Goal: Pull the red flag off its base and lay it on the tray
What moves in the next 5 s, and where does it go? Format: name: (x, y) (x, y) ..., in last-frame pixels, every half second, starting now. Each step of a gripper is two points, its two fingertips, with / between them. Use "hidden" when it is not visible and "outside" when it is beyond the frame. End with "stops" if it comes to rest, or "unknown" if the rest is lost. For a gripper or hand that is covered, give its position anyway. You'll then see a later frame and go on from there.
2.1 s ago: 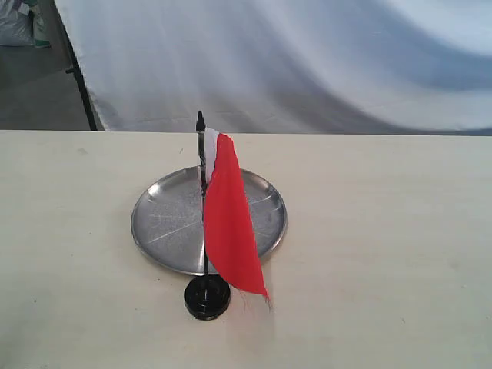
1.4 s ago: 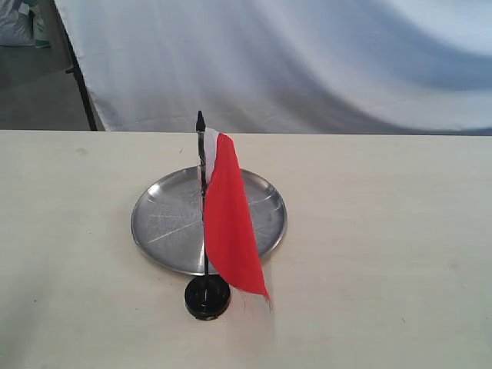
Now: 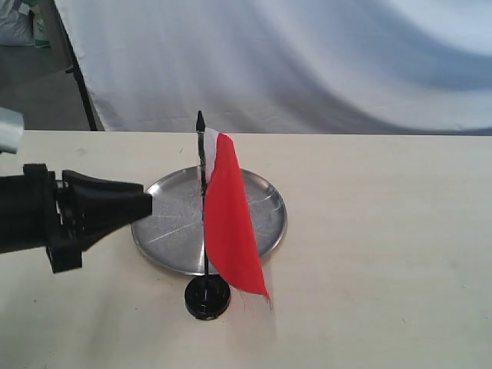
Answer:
red flag on black pole: (227, 216) (227, 216) (226, 212) (223, 193) (220, 173) (215, 161) (223, 181) (234, 191) stops
robot's left gripper: (99, 157)/(108, 164) (130, 200)/(149, 227) (173, 191)/(196, 218) (186, 161)/(188, 162) (175, 98)/(177, 97) (180, 148)/(188, 146) (160, 161)/(188, 156) (153, 143)/(173, 141) (122, 75)/(123, 75) outside outside

